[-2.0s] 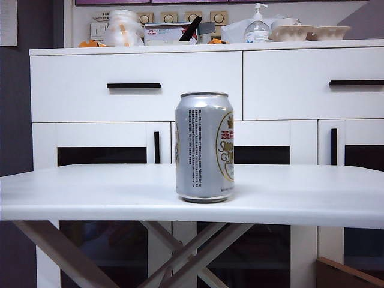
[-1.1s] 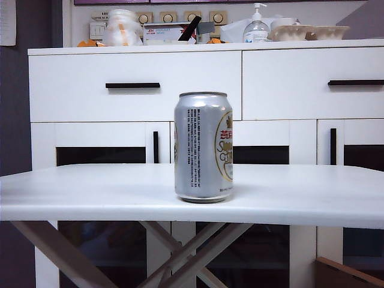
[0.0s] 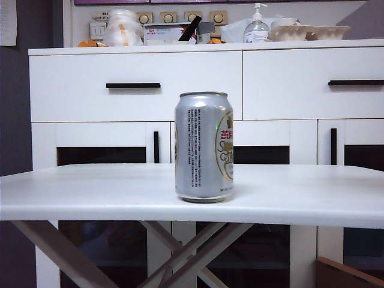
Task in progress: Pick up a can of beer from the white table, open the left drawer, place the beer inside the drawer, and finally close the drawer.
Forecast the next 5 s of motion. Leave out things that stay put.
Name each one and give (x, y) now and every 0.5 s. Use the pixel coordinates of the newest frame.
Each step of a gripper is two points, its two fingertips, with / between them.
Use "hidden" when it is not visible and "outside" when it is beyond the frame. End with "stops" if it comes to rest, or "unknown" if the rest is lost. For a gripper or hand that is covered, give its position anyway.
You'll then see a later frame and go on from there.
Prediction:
silver beer can: (205, 148) (205, 148) (205, 148) (204, 148) (203, 147) (204, 134) (213, 88) (240, 21) (248, 2) stops
left gripper: outside outside outside outside outside outside outside outside (98, 7)/(99, 12) (94, 33)/(95, 38) (105, 37)/(107, 57)
right gripper: outside (191, 4)/(227, 20) (170, 65)/(217, 83) (165, 111)/(213, 118) (164, 156)/(208, 155) (166, 145)/(203, 145) (175, 104)/(211, 108) outside outside outside outside

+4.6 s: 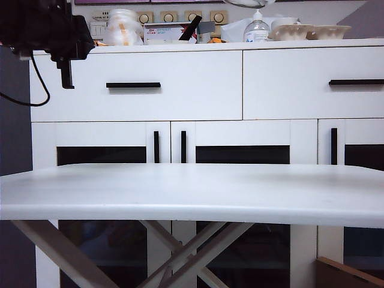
white drawer with black handle: (137, 86) (137, 86) (137, 86) (137, 86) (137, 86) (137, 86) (137, 86) (136, 86) (133, 83) (128, 78) (125, 72)
left gripper: (93, 42)/(94, 47) (109, 35)/(112, 61) (123, 46)/(125, 79) (132, 68)/(132, 98) (130, 72)/(130, 101) (134, 72)/(133, 93) (137, 81)/(136, 91) (135, 83)/(135, 87) (130, 80)/(130, 85) (122, 74)/(122, 80) (111, 66)/(111, 74)

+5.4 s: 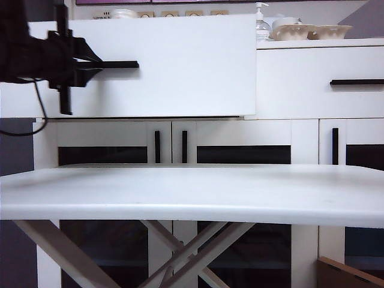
white drawer with black handle: (124, 68) (122, 61) (121, 56) (121, 53) stops
left gripper: (102, 61)/(102, 68) (87, 52)/(87, 61) (74, 44)/(74, 54) (62, 37)/(62, 48) (51, 25)/(53, 49) (51, 0)/(55, 55) (48, 0)/(51, 35) outside outside outside outside

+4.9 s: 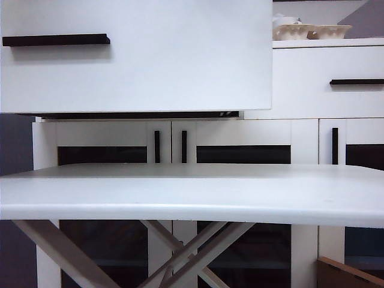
left gripper: outside outside outside outside outside outside outside outside (68, 14)/(73, 13) (70, 17)/(75, 16) (76, 21)/(81, 20)

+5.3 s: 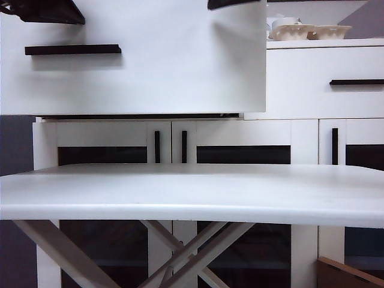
white drawer with black handle: (121, 56) (122, 58) (123, 61) (123, 64) (124, 68) (125, 73) (126, 76) (127, 80) (130, 82) (134, 85) (136, 86)
left gripper: (80, 23)/(85, 22) (87, 28)/(92, 27) (93, 35)/(98, 34) (101, 43)/(106, 42) (109, 47)/(114, 46) (117, 51)/(122, 49) (122, 56)/(127, 55) (125, 60)/(130, 59) (131, 66)/(136, 65) (135, 70)/(139, 69) (136, 73)/(141, 72)
right gripper: (208, 7)/(212, 8) (208, 23)/(213, 24) (211, 23)/(216, 24) outside outside outside outside outside outside outside outside

